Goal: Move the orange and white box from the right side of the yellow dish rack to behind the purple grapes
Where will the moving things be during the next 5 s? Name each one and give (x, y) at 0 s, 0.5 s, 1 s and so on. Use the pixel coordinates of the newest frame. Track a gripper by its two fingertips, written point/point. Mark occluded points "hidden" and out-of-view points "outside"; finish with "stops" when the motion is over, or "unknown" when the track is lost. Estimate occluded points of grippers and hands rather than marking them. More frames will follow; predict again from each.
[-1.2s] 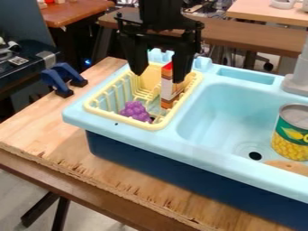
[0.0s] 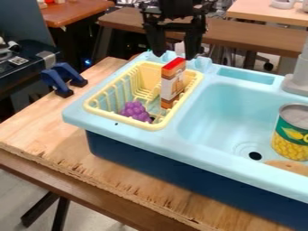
orange and white box: (173, 83) (172, 83) (170, 83) (171, 82) (172, 82) (171, 75) (153, 56) (138, 60) (138, 74) stops
black robot gripper: (159, 56)/(190, 60) (158, 60)/(188, 65) (157, 64)/(186, 70) (160, 68)/(181, 73) (164, 69)/(178, 74) (162, 62)/(176, 67) (141, 41)/(156, 47) (128, 45)/(142, 50) (128, 61)/(142, 66) (125, 63)/(145, 67) (118, 55)/(146, 59)

